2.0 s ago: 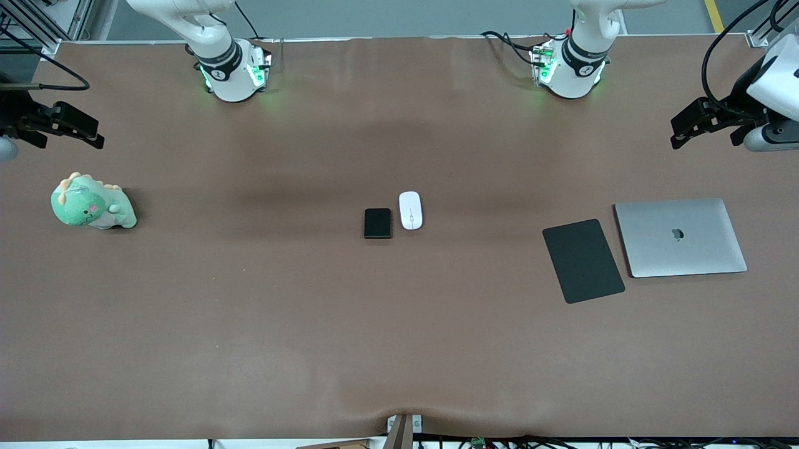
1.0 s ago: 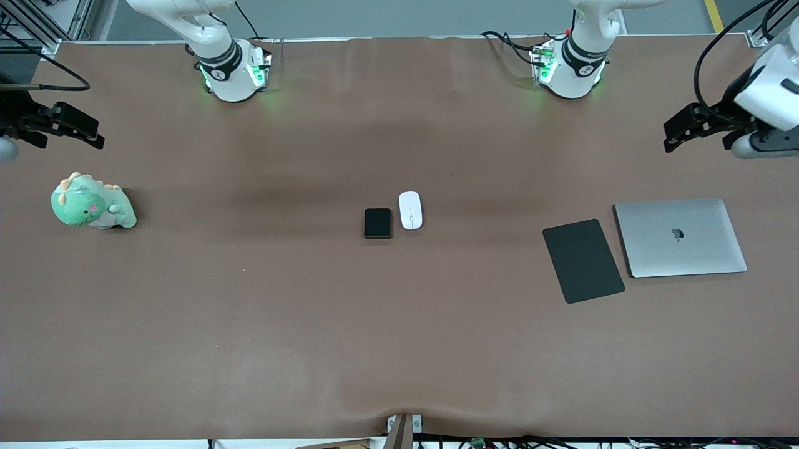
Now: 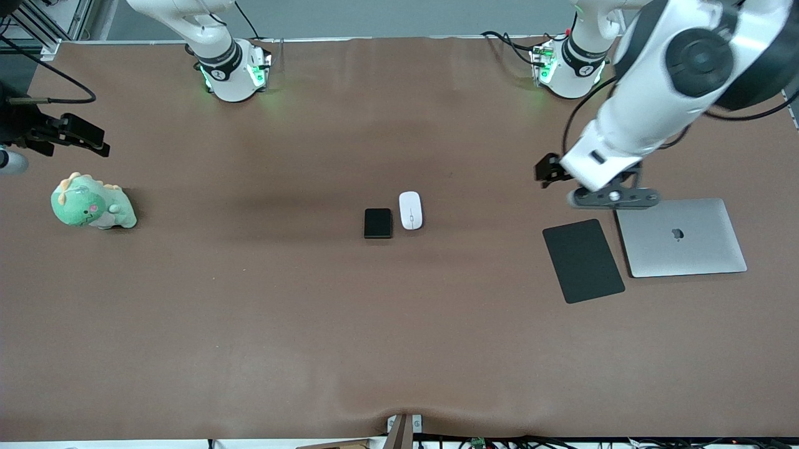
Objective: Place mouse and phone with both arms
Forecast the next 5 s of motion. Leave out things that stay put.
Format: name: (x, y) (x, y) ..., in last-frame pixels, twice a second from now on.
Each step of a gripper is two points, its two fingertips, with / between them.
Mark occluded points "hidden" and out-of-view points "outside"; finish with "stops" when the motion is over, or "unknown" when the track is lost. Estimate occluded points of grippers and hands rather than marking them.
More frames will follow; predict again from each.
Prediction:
white computer mouse: (411, 210) (411, 210) (411, 210) (411, 210) (411, 210) (412, 211) (430, 225) (483, 252) (543, 264) (579, 267) (580, 268)
robot's left gripper: (543, 184)/(589, 185) (474, 201)/(514, 198) (409, 199)/(443, 193) (394, 203)/(425, 197) (395, 206)/(425, 200) (400, 208)/(424, 203) (416, 220)/(436, 216) (465, 250)/(487, 247) (532, 254)/(556, 252) (577, 264)/(600, 265) (568, 267)/(589, 268)
robot's right gripper: (56, 152)/(107, 152) (70, 165)/(119, 165) (74, 168)/(123, 168) (112, 182)/(158, 179) (155, 197)/(197, 190) (178, 202)/(220, 195) (222, 214)/(263, 207) (262, 215)/(301, 209) (303, 216)/(340, 211) (335, 217)/(369, 214) (348, 219)/(382, 218)

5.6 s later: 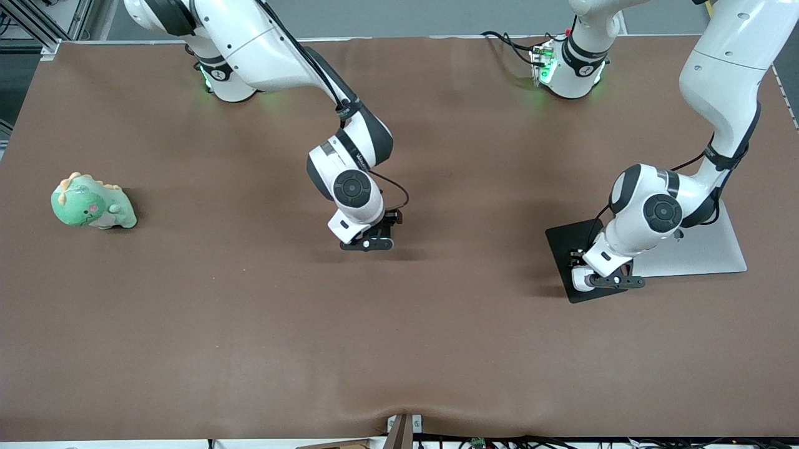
small black phone: (377, 223) (377, 223) (377, 223) (376, 224) (372, 228) (337, 237) (301, 237) (258, 237) (223, 234) (200, 225) (178, 216)
robot's left gripper: (571, 267)/(592, 267) (569, 267)/(599, 268) (583, 280)/(621, 281) (609, 269)/(652, 268) (631, 250)/(678, 245) (649, 227)/(699, 220) (655, 203)/(709, 196) (655, 184)/(710, 178) (661, 184)/(715, 177) (657, 187)/(711, 182) (650, 189)/(703, 185)
robot's right gripper: (359, 222)/(391, 222) (364, 220)/(395, 220) (366, 221)/(392, 221) (366, 221)/(392, 221) (358, 222)/(384, 223) (322, 231)/(350, 236) (284, 232)/(311, 236) (247, 232)/(274, 236) (205, 230)/(231, 232) (187, 221)/(212, 224) (165, 212)/(189, 214)

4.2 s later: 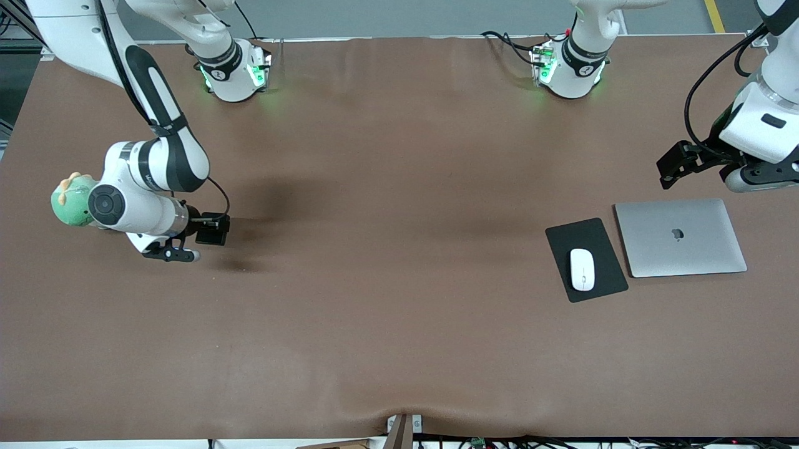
small black phone: (212, 229) (187, 221) (183, 213) stops
robot's left gripper: (665, 185)/(719, 178) (649, 189)/(703, 185) (646, 188)/(700, 185) (643, 187)/(697, 184) (646, 187)/(701, 184) (652, 187)/(708, 183) (652, 187)/(708, 183) (653, 187)/(709, 184) (655, 183)/(712, 180) (653, 182)/(709, 179) (653, 173)/(707, 174)
robot's right gripper: (199, 225)/(225, 227) (172, 217)/(197, 219) (171, 209)/(195, 210) (170, 205)/(193, 208) (165, 213)/(194, 214) (150, 232)/(184, 230) (115, 246)/(154, 243) (66, 236)/(113, 231) (35, 204)/(86, 199) (10, 154)/(67, 147) (36, 144)/(89, 137)

